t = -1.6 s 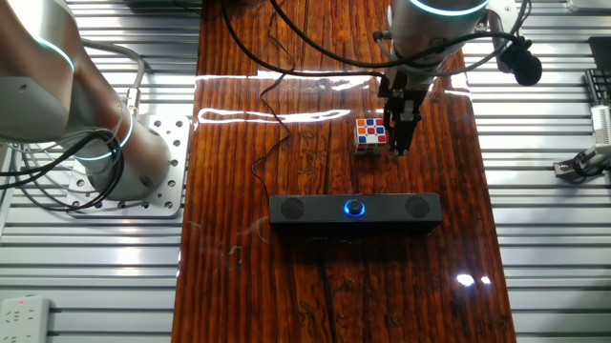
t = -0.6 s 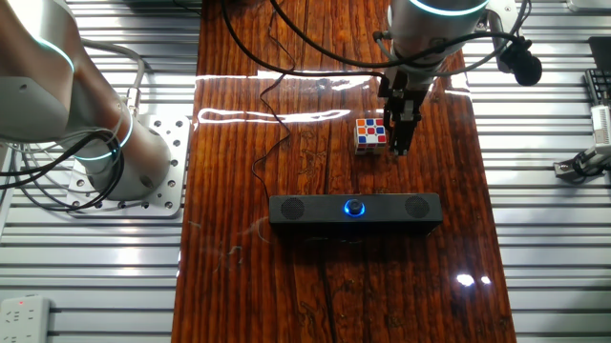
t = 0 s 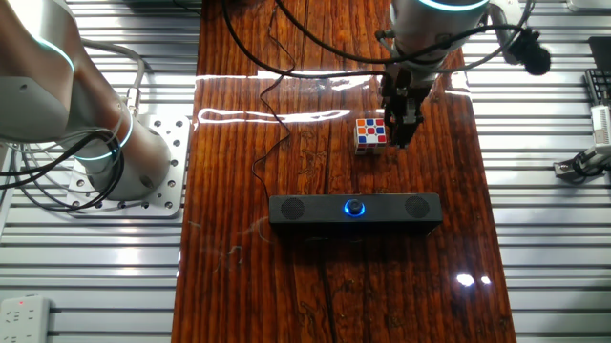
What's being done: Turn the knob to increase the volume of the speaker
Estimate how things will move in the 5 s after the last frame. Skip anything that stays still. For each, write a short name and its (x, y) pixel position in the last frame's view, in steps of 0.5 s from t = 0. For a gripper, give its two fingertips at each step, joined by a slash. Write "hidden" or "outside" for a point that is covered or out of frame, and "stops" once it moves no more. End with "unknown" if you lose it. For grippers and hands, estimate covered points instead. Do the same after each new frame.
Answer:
black two-finger gripper: (401, 148)/(396, 131) (401, 140)/(395, 120) (402, 132)/(394, 109) (401, 127)/(393, 102) (400, 125)/(391, 100) (398, 122)/(390, 98) (394, 124)/(386, 100) (388, 131)/(379, 107) (372, 147)/(363, 123) (356, 179)/(347, 153) (358, 189)/(350, 164)

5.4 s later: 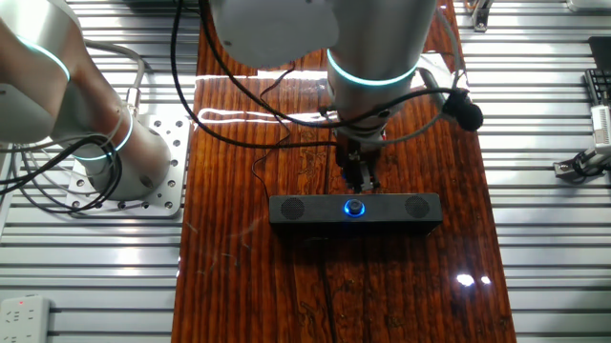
black two-finger gripper: (359, 192)/(350, 169) (359, 199)/(349, 175) (360, 202)/(350, 179) (361, 206)/(350, 182) (361, 208)/(350, 185) (362, 212)/(350, 188) (362, 214)/(350, 190) (362, 215)/(350, 192) stops

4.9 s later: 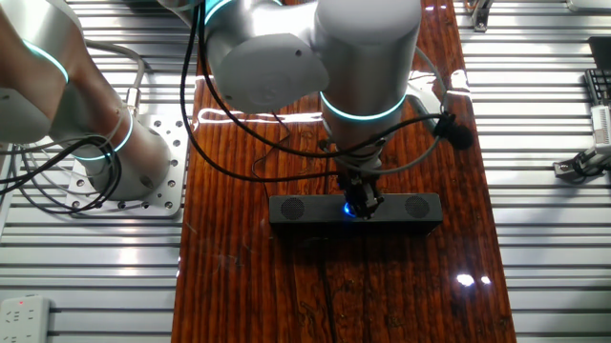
black two-finger gripper: (363, 218)/(349, 195) (367, 216)/(347, 195) (369, 212)/(344, 195) (369, 209)/(341, 197) (370, 207)/(340, 199) (370, 206)/(339, 201) (370, 205)/(338, 202) (370, 205)/(339, 203) stops

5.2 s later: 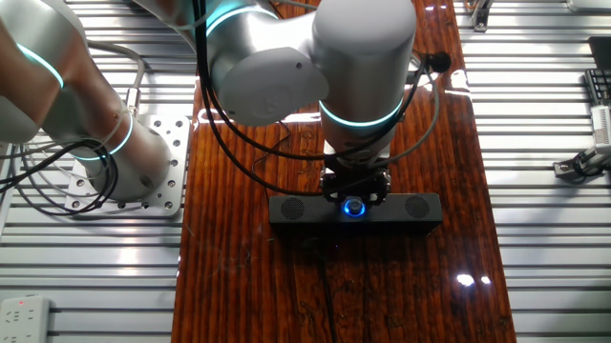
black two-finger gripper: (367, 208)/(342, 206) (365, 208)/(342, 206) (364, 207)/(343, 205) (363, 207)/(343, 204) (363, 207)/(343, 203) (362, 208)/(343, 202) (362, 209)/(343, 202) (360, 210)/(343, 202) (359, 212)/(344, 202) (357, 214)/(344, 203) (356, 216)/(345, 203)

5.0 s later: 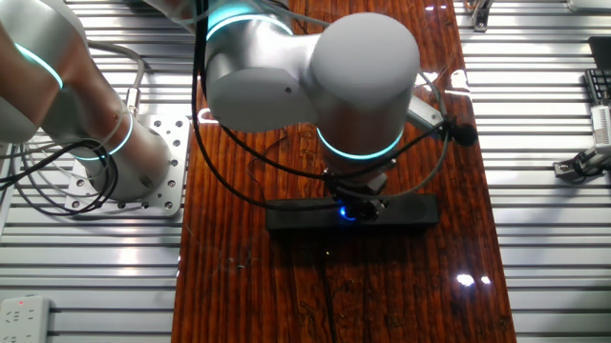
black two-finger gripper: (356, 216)/(345, 203) (356, 217)/(346, 204) (357, 218)/(347, 204) (358, 220)/(347, 204) (362, 225)/(346, 202) (367, 230)/(345, 199) (370, 229)/(345, 197) (375, 224)/(345, 192) (379, 219)/(345, 188) (381, 211)/(344, 192) (382, 201)/(341, 200)

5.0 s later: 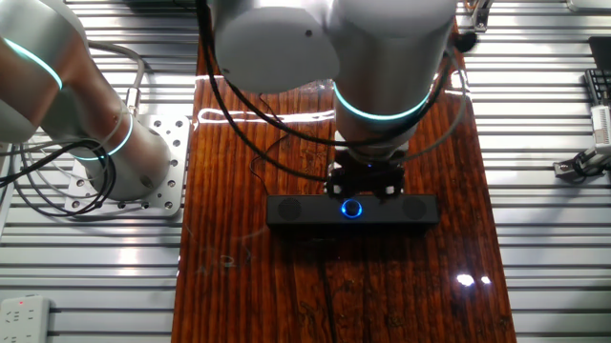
black two-finger gripper: (382, 201)/(341, 200) (376, 193)/(338, 209) (364, 186)/(333, 216) (361, 186)/(332, 218) (362, 188)/(332, 219) (363, 189)/(332, 218) (363, 188)/(333, 217) (362, 185)/(330, 214) (364, 189)/(338, 212) (362, 194)/(340, 214) (361, 196)/(339, 215)

